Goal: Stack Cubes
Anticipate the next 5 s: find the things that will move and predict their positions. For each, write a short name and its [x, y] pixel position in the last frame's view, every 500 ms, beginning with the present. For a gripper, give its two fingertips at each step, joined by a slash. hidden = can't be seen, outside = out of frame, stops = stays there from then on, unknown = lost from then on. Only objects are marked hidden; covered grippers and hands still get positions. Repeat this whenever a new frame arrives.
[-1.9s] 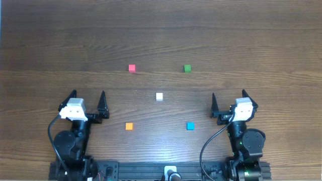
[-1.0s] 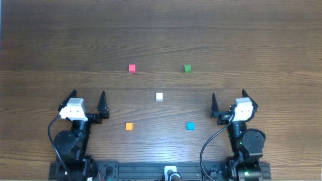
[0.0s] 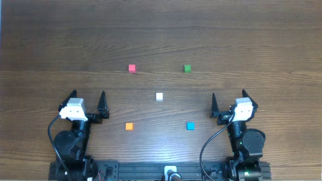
robot's left gripper: [77, 91]/[103, 92] [77, 91]/[103, 92] [77, 91]/[103, 92] [87, 88]/[112, 92] [101, 64]/[125, 64] [122, 61]/[144, 59] [125, 69]/[144, 67] [126, 71]/[142, 69] [129, 70]/[138, 69] [132, 68]/[137, 68] [137, 72]/[143, 72]

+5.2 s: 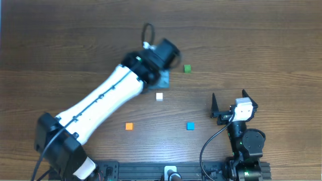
robot's left gripper: [153, 79]/[159, 79] [158, 91]/[163, 90] [158, 93]/[163, 92] [159, 94]/[164, 94] [159, 95]/[164, 94] [158, 94]/[163, 94] [157, 95]/[162, 95] [158, 94]/[163, 94] [157, 93]/[162, 93] [157, 94]/[162, 93] [152, 94]/[167, 93]

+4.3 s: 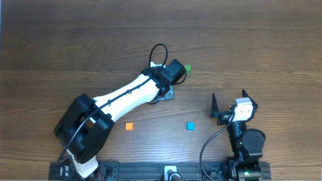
robot's left gripper: [157, 94]/[162, 93] [156, 94]/[164, 93] [147, 93]/[170, 91] [123, 105]/[150, 103] [119, 125]/[141, 123] [122, 126]/[140, 124] [123, 128]/[138, 126] [126, 129]/[135, 127] [128, 128]/[133, 128] [133, 116]/[139, 115] [149, 95]/[155, 94]

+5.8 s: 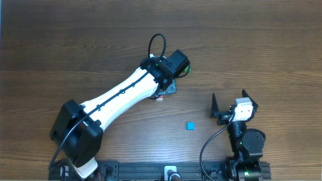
robot's left gripper: [158, 89]/[164, 88] [157, 92]/[163, 91] [157, 93]/[163, 93] [157, 94]/[163, 93] [158, 94]/[163, 93] [150, 95]/[172, 93] [142, 76]/[168, 70] [88, 45]/[114, 34] [61, 78]/[88, 72] [74, 85]/[100, 84] [75, 87]/[101, 87]

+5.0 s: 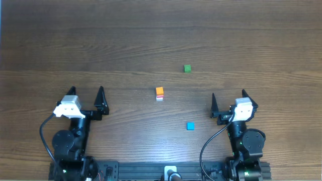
robot's right gripper: [214, 94]/[241, 91] [214, 94]/[241, 91] [214, 94]/[241, 91] [214, 94]/[241, 91] [213, 92]/[240, 88] [208, 94]/[235, 84] [208, 72]/[236, 64] [179, 70]/[204, 65] [177, 71]/[199, 69] [181, 68]/[203, 67] [181, 70]/[199, 69]

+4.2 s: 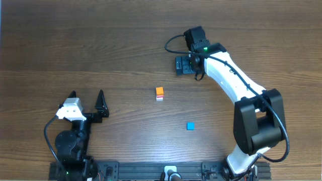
robot's right gripper: [180, 69]/[203, 67] [180, 71]/[202, 69] [181, 71]/[198, 70] [181, 71]/[197, 70] [184, 71]/[194, 70] [184, 72]/[190, 71] [185, 71]/[189, 71] [188, 74]/[191, 74] [156, 84]/[160, 83] [157, 84]/[161, 84] [159, 87]/[162, 87]

